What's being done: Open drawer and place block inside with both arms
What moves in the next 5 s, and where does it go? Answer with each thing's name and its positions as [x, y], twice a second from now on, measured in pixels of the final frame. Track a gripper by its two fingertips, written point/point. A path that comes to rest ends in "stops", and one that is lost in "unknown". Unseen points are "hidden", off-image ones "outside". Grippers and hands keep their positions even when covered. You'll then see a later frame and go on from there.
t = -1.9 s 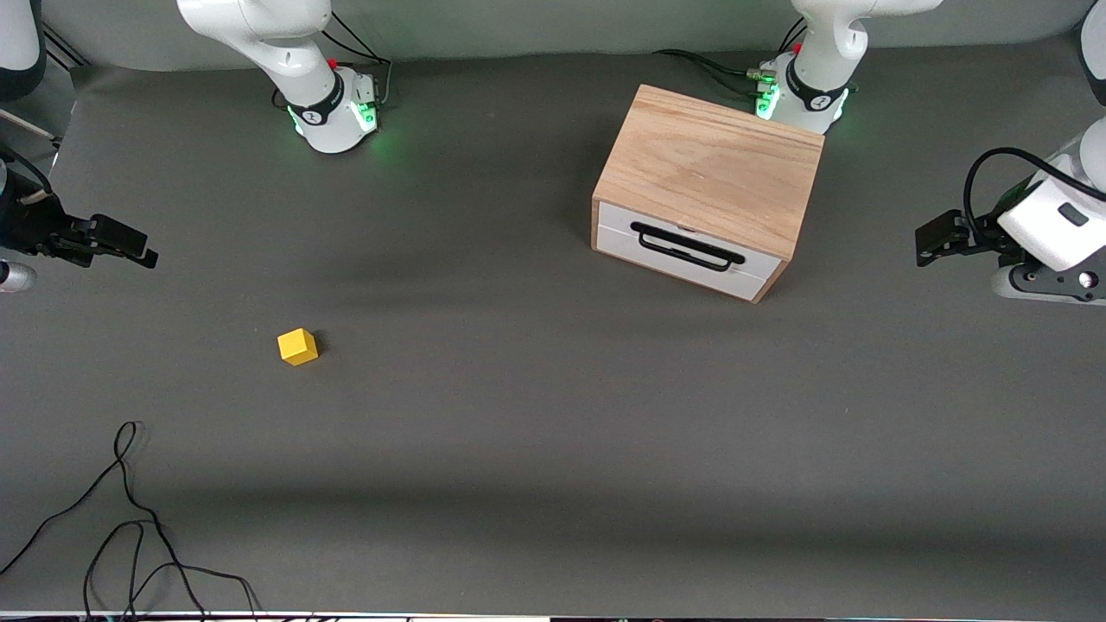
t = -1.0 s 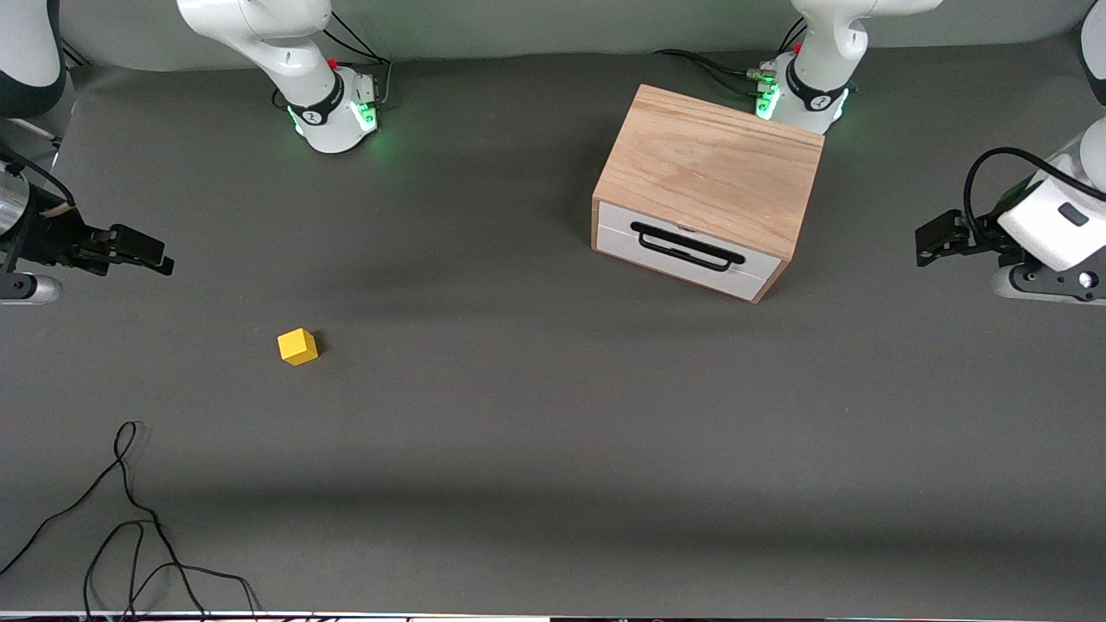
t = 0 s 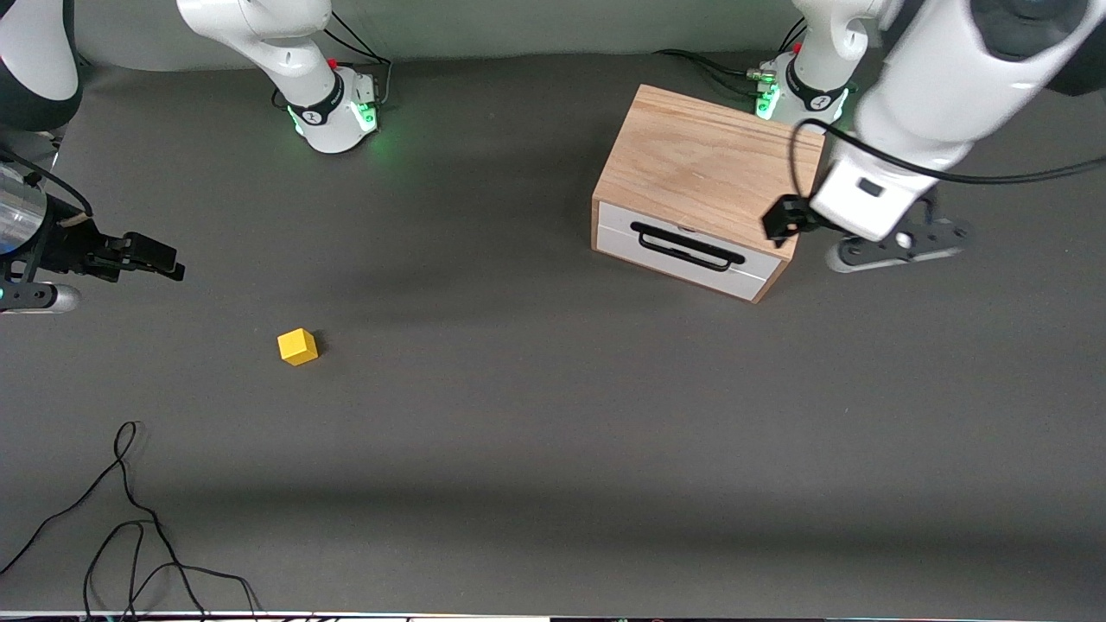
robot's left gripper: [777, 242]/[846, 228] [687, 257]/[725, 209] [696, 257]/[719, 201] [700, 239]/[721, 182] [690, 254]/[708, 197] [670, 279]/[688, 226] [677, 289]/[693, 240] [674, 298]/[691, 250] [672, 299]/[688, 253] [671, 303]/[688, 258] [668, 311]/[685, 265]
robot's right gripper: [121, 276]/[181, 274] [129, 279]/[190, 277] [132, 283]/[193, 281] [132, 287]/[193, 285] [141, 287]/[201, 284] stops

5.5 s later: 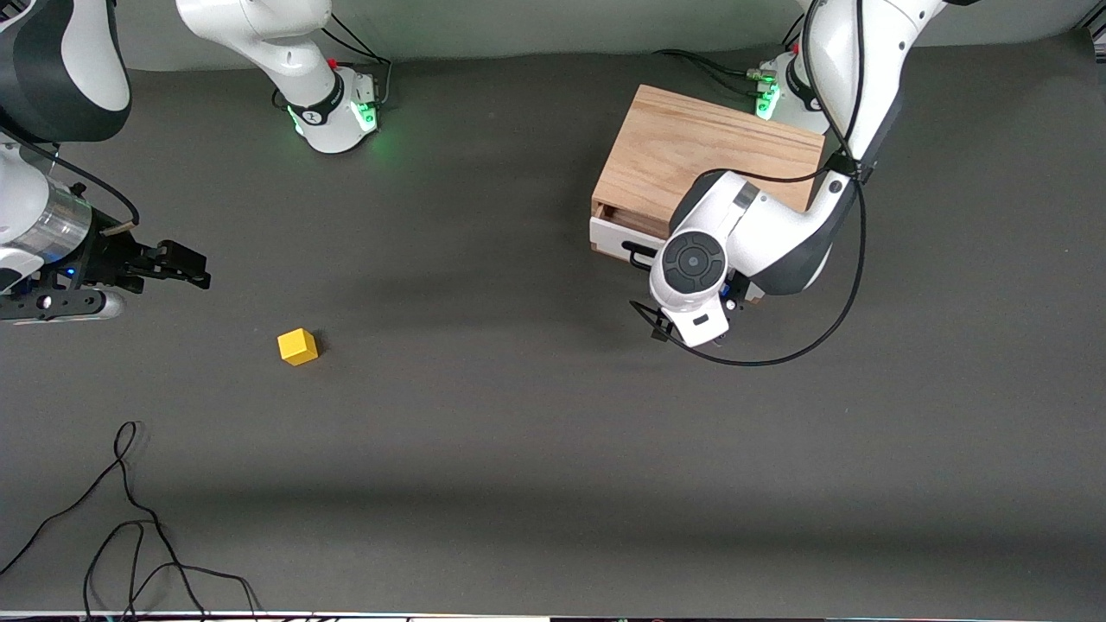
white-fronted wooden drawer with black handle: [696, 216] [692, 229] [688, 242] [683, 255] [678, 269] [674, 276] [669, 285] stops
robot's left gripper: [663, 323]/[679, 276] [657, 336]/[673, 290] [650, 353]/[666, 307] [646, 363]/[663, 317] [637, 384]/[653, 337] [635, 386]/[652, 340] [617, 408]/[634, 362] [625, 416]/[641, 367] [705, 389]/[735, 338] [844, 321]/[896, 281] [920, 276]/[989, 259]
robot's right gripper: [145, 287]/[206, 283] [146, 291]/[207, 287] [147, 293]/[208, 289] [147, 296]/[208, 292] [147, 298]/[208, 294] [146, 298]/[207, 294] [145, 298]/[206, 294] [146, 303]/[207, 300] [161, 309]/[220, 306] [213, 336]/[265, 331] [254, 352]/[301, 347]

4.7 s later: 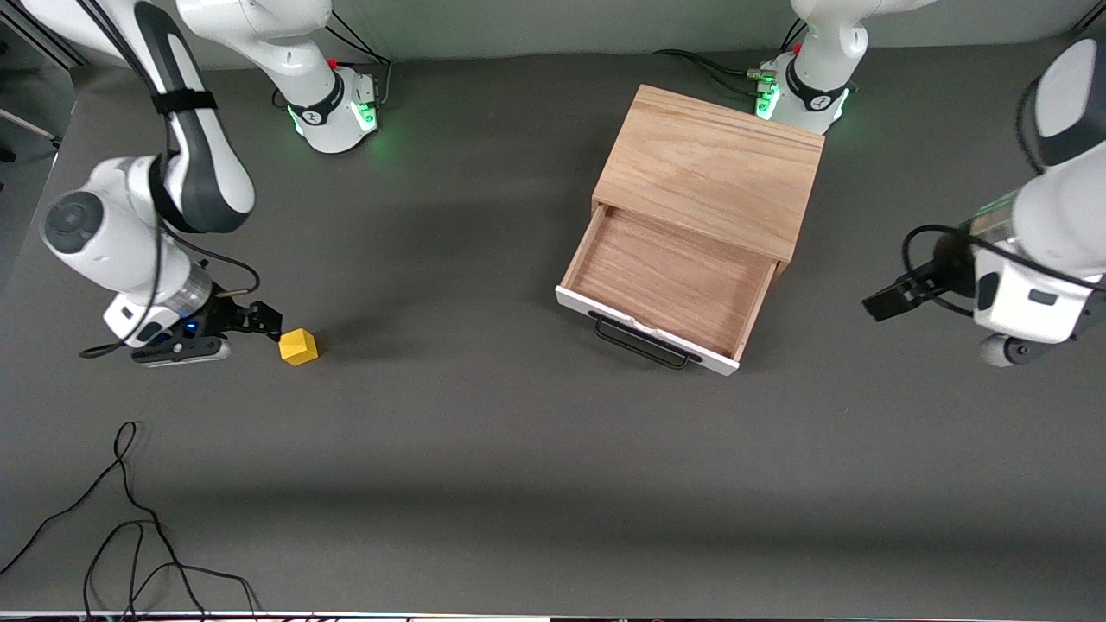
yellow block: [297, 347] [297, 347] [297, 347] [291, 346] [246, 339] [329, 290] [475, 270] hidden hidden hidden [643, 292]
robot's left gripper: [870, 306]/[928, 272] [939, 262]/[1013, 252] [934, 257]/[1011, 254] [930, 259]/[1006, 259] [926, 258]/[1002, 259] stops
robot's right gripper: [225, 342]/[276, 337] [266, 350]/[311, 344] [281, 350]/[323, 343] [285, 355]/[310, 352] [240, 347]/[273, 343] [322, 287]/[359, 284] [504, 270]/[539, 271] [612, 260]/[644, 263] [625, 272]/[654, 276] [629, 271]/[658, 275] [621, 269]/[671, 275]

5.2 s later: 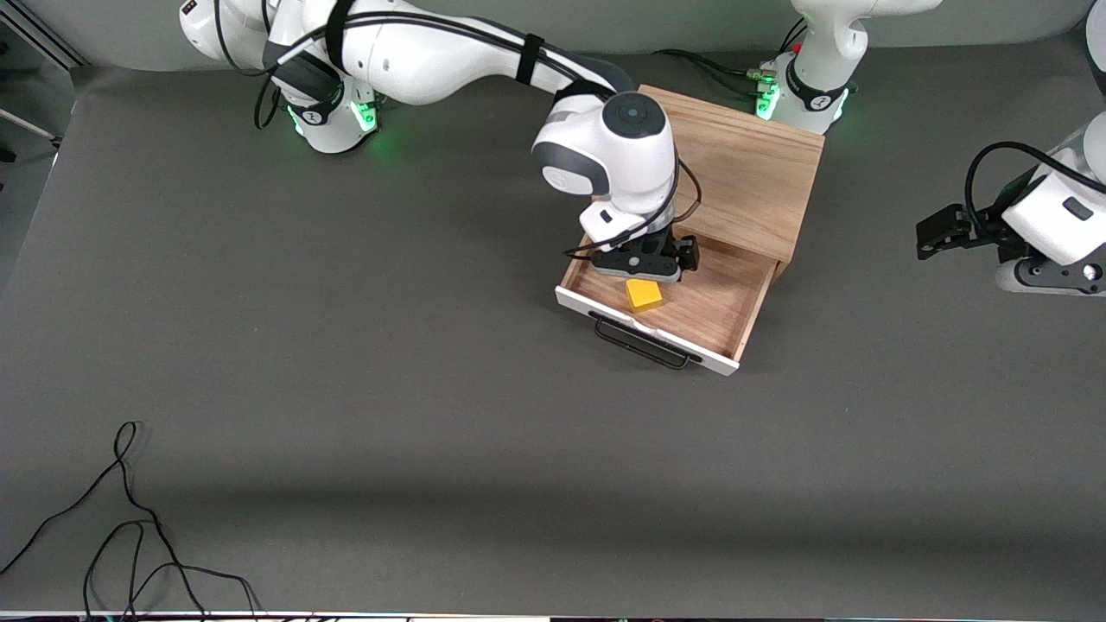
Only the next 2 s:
robot's right gripper: [626, 270]/[676, 276] [559, 294]/[616, 308] [424, 309]/[486, 318] [251, 324]/[309, 333] [149, 302]/[203, 316]

